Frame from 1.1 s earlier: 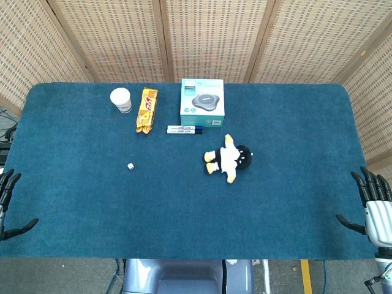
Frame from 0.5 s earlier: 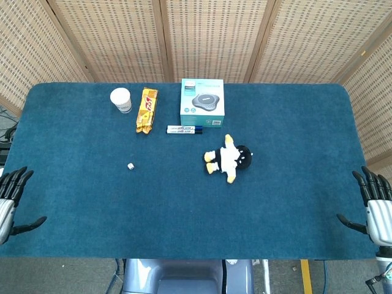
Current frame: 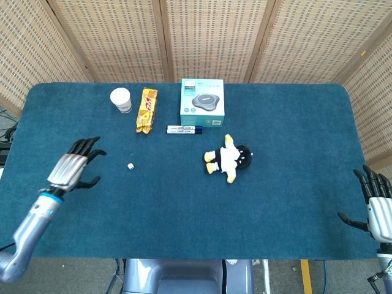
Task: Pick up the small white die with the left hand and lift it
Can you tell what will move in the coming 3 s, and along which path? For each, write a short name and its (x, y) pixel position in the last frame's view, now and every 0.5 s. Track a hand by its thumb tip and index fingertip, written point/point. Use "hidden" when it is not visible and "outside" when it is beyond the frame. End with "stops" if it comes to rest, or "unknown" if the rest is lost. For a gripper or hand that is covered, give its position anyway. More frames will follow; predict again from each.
small white die: (130, 166) (130, 166) (130, 166) (130, 166) (130, 166) (130, 163) (131, 154)
left hand: (99, 178)/(106, 154) (124, 175)/(129, 157) (129, 172)/(133, 160) (135, 172)/(137, 163) (132, 169)/(133, 162) (131, 166)/(132, 160) (132, 157)/(133, 150)

